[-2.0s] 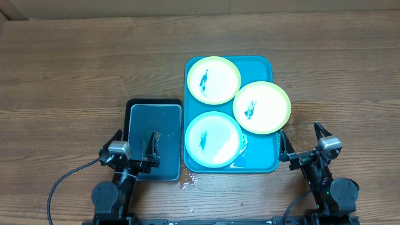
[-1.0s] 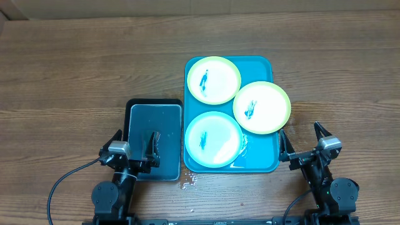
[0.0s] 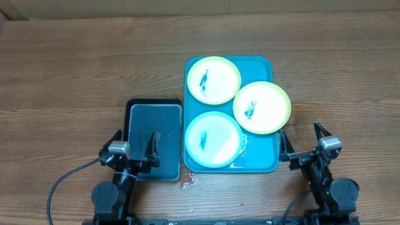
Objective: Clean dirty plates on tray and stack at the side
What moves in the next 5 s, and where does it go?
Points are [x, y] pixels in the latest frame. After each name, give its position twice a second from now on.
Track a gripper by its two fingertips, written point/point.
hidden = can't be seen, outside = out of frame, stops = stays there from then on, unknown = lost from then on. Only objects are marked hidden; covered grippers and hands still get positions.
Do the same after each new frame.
robot's left gripper: [121, 131]/[153, 134] [121, 131]/[153, 134] [127, 126]/[159, 133] [116, 118]/[152, 122] [131, 126]/[162, 124] [127, 134]/[160, 132] [121, 138]/[154, 135] [126, 139]/[157, 135] [134, 143]/[158, 139] [149, 143]/[161, 142] [149, 148]/[155, 147]
robot's right gripper: [282, 131]/[314, 124] [282, 131]/[314, 124] [276, 134]/[307, 121] [286, 126]/[319, 118] [255, 121]/[282, 121] [240, 145]/[254, 146] [242, 139]/[245, 140] [241, 141]/[243, 142] stops

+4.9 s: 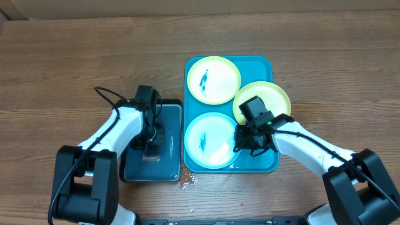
green and pink sponge: [151, 147] [151, 149] [156, 136] [159, 133] [158, 145] [159, 146] [158, 136] [184, 123] [210, 135] [214, 137] [214, 144]
robot's left gripper: [152, 147]/[153, 147] [146, 147]/[155, 146] [154, 144]/[155, 144] [158, 130]/[158, 130] [148, 147]/[165, 146] [152, 143]/[164, 141] [156, 147]/[156, 147] [182, 114]/[182, 114] [208, 139]/[208, 139] [197, 140]/[198, 140] [226, 152]/[226, 152]

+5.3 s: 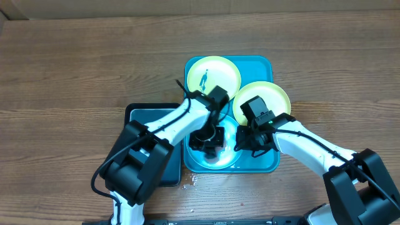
light blue plate: [214, 141] [213, 140] [214, 140] [213, 140] [212, 140] [213, 140] [218, 142] [195, 136] [165, 128] [155, 133] [155, 135]
green and pink sponge: [211, 151] [193, 138] [213, 139] [213, 141] [187, 136] [172, 134] [155, 156] stops
robot's left gripper: [211, 153]/[211, 153] [188, 139]/[188, 139] [226, 134]/[227, 134] [212, 145]/[213, 145] [184, 136]/[184, 136] [162, 129]/[162, 129] [139, 157]/[158, 152] [107, 134]/[139, 119] [95, 130]/[130, 116] stops
robot's right gripper: [243, 143]/[243, 143] [241, 144]/[242, 144] [242, 144]/[242, 144] [242, 144]/[242, 144] [241, 144]/[241, 144] [241, 144]/[241, 144] [244, 148]/[244, 148] [228, 124]/[228, 124] [196, 119]/[196, 119] [190, 129]/[190, 129] [188, 133]/[188, 133]

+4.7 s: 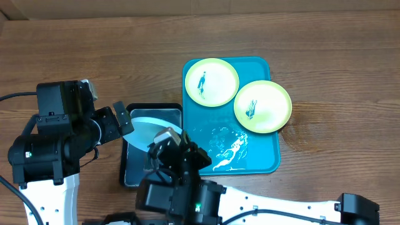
light blue plate: [154, 136] [155, 134] [155, 134] [155, 134] [165, 125] [231, 93] [339, 97] [322, 125] [317, 124] stops
robot's right gripper: [187, 133]/[187, 133] [188, 132]/[188, 132] [188, 132]/[188, 132] [188, 132]/[188, 132] [192, 129]/[192, 129] [263, 95]/[263, 95] [366, 136]/[366, 136] [326, 145]/[331, 151] [304, 99]/[317, 108] [289, 112]/[290, 113] [289, 118]/[289, 118]

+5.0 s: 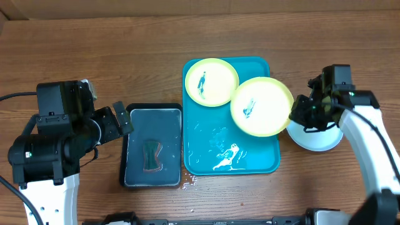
yellow-green plate: [262, 107] [227, 137] [226, 139] [226, 139] [226, 139] [226, 139] [226, 139] [226, 139] [224, 138] stops
green and pink sponge: [152, 156] [152, 156] [152, 156] [152, 156] [152, 157] [152, 158] [152, 152] [166, 133] [205, 127] [215, 135] [214, 131]
robot's left gripper: [92, 130]/[128, 115] [92, 130]/[128, 115] [110, 130]/[143, 118] [144, 150]/[155, 147] [150, 156]/[154, 155] [145, 156]/[158, 154] [150, 162]/[150, 162] [161, 123]/[161, 123] [210, 114]/[211, 114] [216, 136]/[216, 136] [206, 130]/[207, 130]
robot's right gripper: [289, 118]/[289, 118] [256, 145]/[256, 145] [253, 132]/[260, 134] [256, 135]/[263, 137] [256, 136]/[263, 137] [257, 137]/[264, 138] [266, 132]/[275, 134] [250, 137]/[259, 139] [250, 141]/[250, 141] stops

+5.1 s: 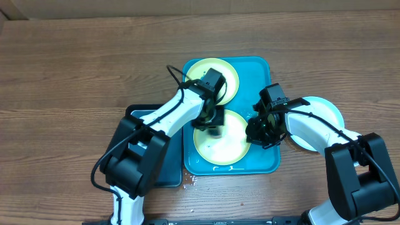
yellow-green plate: [222, 137] [223, 137] [223, 136] [223, 135] [222, 134] [222, 136] [222, 136] [222, 136] [209, 134] [187, 130] [166, 127]
green and pink sponge: [215, 129] [235, 144] [228, 137] [222, 131] [218, 133] [221, 149] [199, 138] [167, 139] [155, 144] [157, 149] [160, 154]
robot's left gripper: [220, 126]/[220, 126] [238, 147]/[238, 147] [201, 147]/[202, 147] [196, 129]/[196, 129] [237, 134]/[237, 134] [221, 152]/[222, 152] [195, 139]/[196, 139] [150, 126]/[151, 126] [153, 152]/[160, 151] [112, 125]/[146, 112] [92, 121]/[129, 105]
robot's right gripper: [249, 142]/[249, 142] [249, 142]/[249, 142] [249, 143]/[249, 143] [246, 144]/[247, 144] [249, 144]/[249, 144] [249, 144]/[249, 144] [248, 144]/[248, 144] [248, 144]/[249, 144] [248, 144]/[248, 144] [249, 122]/[249, 122] [201, 120]/[201, 120]

